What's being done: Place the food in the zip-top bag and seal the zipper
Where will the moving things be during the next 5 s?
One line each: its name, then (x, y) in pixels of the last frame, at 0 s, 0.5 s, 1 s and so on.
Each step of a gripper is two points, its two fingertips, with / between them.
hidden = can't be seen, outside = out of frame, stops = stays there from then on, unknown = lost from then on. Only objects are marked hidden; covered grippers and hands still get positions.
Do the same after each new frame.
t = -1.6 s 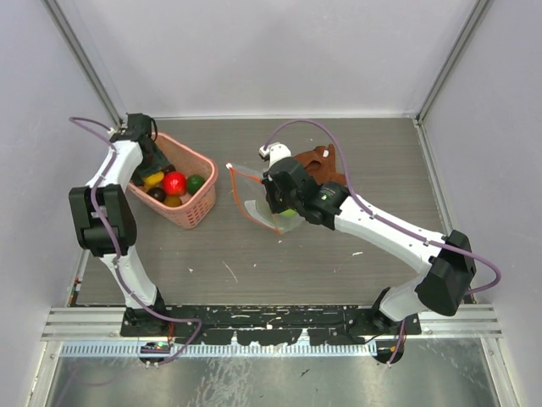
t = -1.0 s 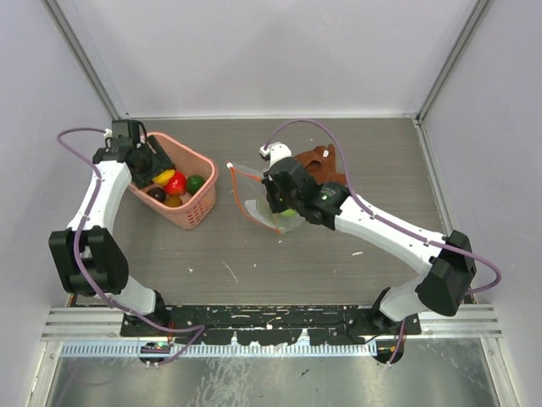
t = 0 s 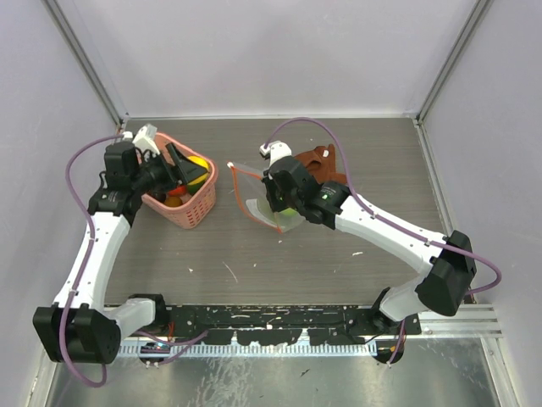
yellow lemon: (196, 170) (223, 184) (245, 192) (246, 192) (248, 197) (263, 210) (269, 216) (269, 216) (263, 216) (255, 218) (250, 218)
light green fruit: (288, 207) (288, 207) (288, 207) (287, 210) (287, 211) (289, 211) (290, 211) (290, 211) (282, 214) (267, 217) (258, 219)
robot's left gripper: (190, 177)/(205, 170) (215, 187)/(228, 185) (238, 197)/(253, 194) (238, 197)/(255, 193) (235, 197)/(256, 192) (230, 202)/(251, 196) (223, 223)/(240, 217) (242, 229)/(246, 227) (248, 210)/(249, 210) (249, 211)/(250, 211) (243, 220)/(244, 219)
robot's right gripper: (269, 196)/(270, 196) (269, 196)/(270, 196) (268, 197)/(268, 197) (265, 199)/(265, 199) (264, 200)/(265, 199) (264, 200)/(265, 200) (264, 200)/(265, 200) (265, 200)/(265, 200) (277, 198)/(278, 198) (288, 195)/(288, 194) (283, 198)/(284, 197)

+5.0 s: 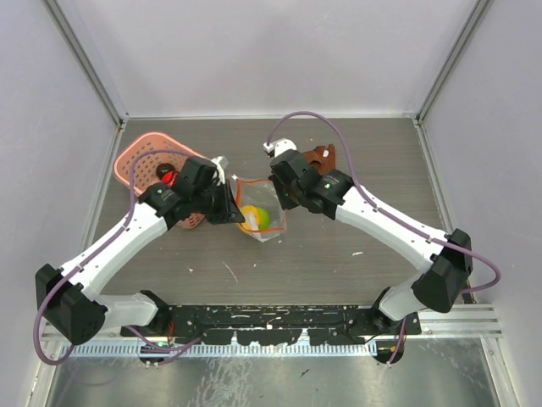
yellow lemon: (250, 218) (255, 218) (260, 218) (255, 205) (262, 204) stops
light green fruit: (258, 219) (270, 220) (282, 221) (277, 221) (285, 216) (289, 211) stops
clear zip-top bag with orange zipper: (260, 209) (264, 208) (268, 208) (268, 205) (272, 203) stops
robot's left gripper: (243, 220)/(244, 219) (245, 216)/(245, 216) (241, 223)/(242, 223) (239, 217)/(240, 217) (240, 216)/(244, 215) (220, 203)/(238, 199) (175, 184)/(201, 175) (163, 182)/(187, 171) (160, 184)/(182, 172) (162, 182)/(183, 170) (166, 183)/(186, 170)
robot's right gripper: (284, 197)/(284, 197) (287, 190)/(288, 190) (282, 191)/(282, 190) (296, 180)/(297, 180) (289, 183)/(290, 183) (287, 185)/(287, 185) (286, 186)/(287, 185) (284, 186)/(285, 186) stops

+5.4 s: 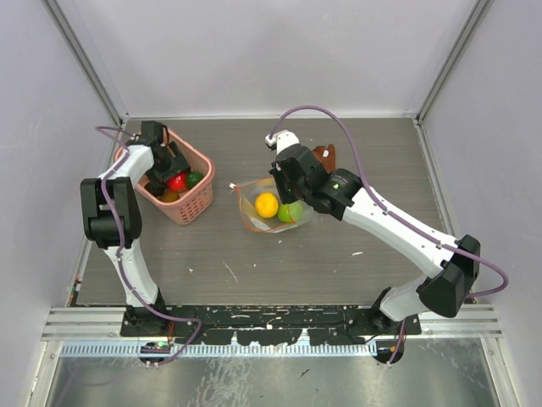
red apple: (177, 180) (174, 171) (193, 178) (212, 184) (232, 193) (255, 200) (260, 206) (268, 215) (271, 221) stops
robot's left gripper: (169, 187)/(188, 174) (163, 178)/(183, 164) (162, 178)/(182, 164) (187, 173)/(207, 166) (227, 190)/(246, 194) (250, 195)/(269, 202) (251, 201)/(272, 209) (246, 202)/(271, 211) (232, 200)/(258, 206) (225, 213)/(243, 212) (236, 213)/(238, 213)

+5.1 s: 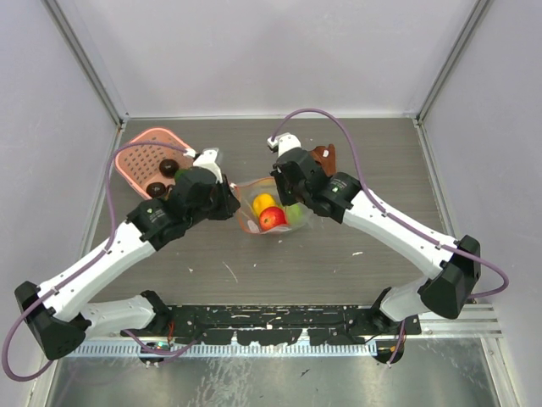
yellow lemon: (264, 205) (266, 203) (262, 204) (242, 205) (257, 207) (271, 209) (272, 209) (273, 209) (271, 209) stops
red apple: (273, 219) (275, 218) (274, 218) (264, 219) (274, 221) (285, 224) (287, 224) (289, 224) (288, 224) stops
light green fruit: (293, 215) (294, 214) (289, 213) (265, 212) (281, 210) (298, 213) (299, 212) (300, 211) (299, 211) stops
robot's left gripper: (237, 203)/(239, 203) (232, 205)/(249, 205) (252, 210)/(253, 210) (253, 199)/(254, 199) (247, 207)/(248, 207) (246, 212)/(248, 212) (222, 195)/(239, 194) (168, 176)/(196, 167) (164, 186)/(185, 169) (170, 189)/(187, 172) (173, 194)/(188, 179)
robot's right gripper: (281, 190)/(282, 190) (286, 190)/(286, 190) (288, 189)/(288, 189) (296, 187)/(297, 186) (293, 187)/(293, 187) (292, 184)/(293, 184) (292, 185)/(293, 185) (291, 185)/(292, 185) (290, 186)/(290, 186) (286, 186)/(286, 186) (284, 187)/(284, 187)

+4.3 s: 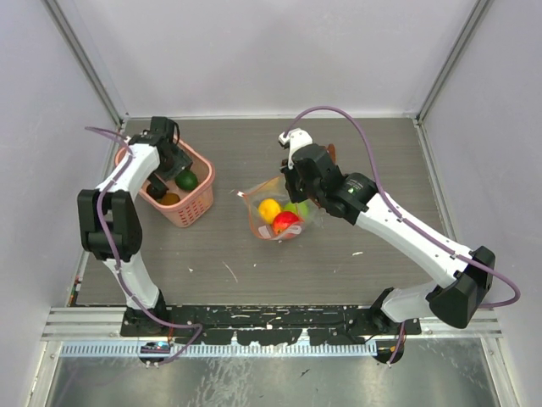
dark green avocado: (186, 180) (182, 178) (177, 176) (173, 174) (188, 177) (225, 184) (259, 196) hidden hidden (265, 221) (266, 222)
robot's left gripper: (167, 188)/(185, 171) (172, 194)/(188, 178) (172, 192)/(187, 179) (163, 178)/(179, 164) (174, 172)/(194, 162) (219, 176)/(239, 182) (260, 187)/(276, 206) (267, 194)/(281, 213) (260, 190)/(278, 212) (254, 190)/(275, 211) (244, 209)/(264, 219)

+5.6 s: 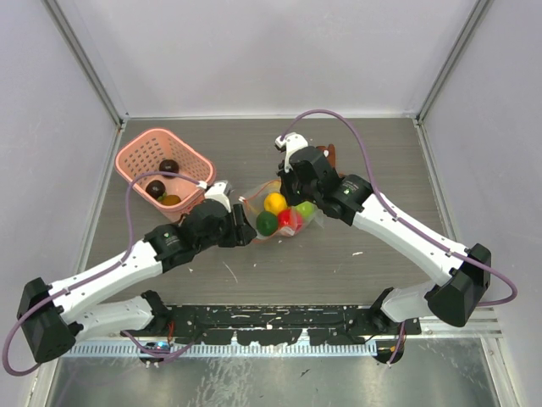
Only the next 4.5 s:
yellow lemon: (275, 203) (271, 207) (262, 209) (263, 210) (269, 209) (276, 208) stops
red apple: (290, 221) (287, 223) (278, 225) (276, 226) (280, 226) (285, 226) (289, 226) stops
dark green avocado: (267, 223) (269, 222) (258, 205) (255, 203) (258, 204) (261, 205) (264, 207) stops
light green fruit: (302, 209) (298, 211) (287, 214) (288, 216) (294, 215) (300, 214) (304, 212) stops
robot's left gripper: (241, 232)/(255, 232) (254, 232)/(255, 232) (255, 213)/(256, 213) (247, 218)/(247, 217) (247, 221)/(247, 221) (242, 220)/(247, 219) (208, 193)/(230, 190) (167, 175)/(196, 171) (171, 182)/(196, 180) (175, 194)/(198, 194)
robot's right gripper: (283, 190)/(283, 190) (283, 190)/(284, 190) (298, 186)/(299, 186) (298, 185)/(298, 185) (293, 183)/(293, 183) (292, 185)/(292, 184) (291, 186)/(292, 186) (290, 186)/(290, 186) stops

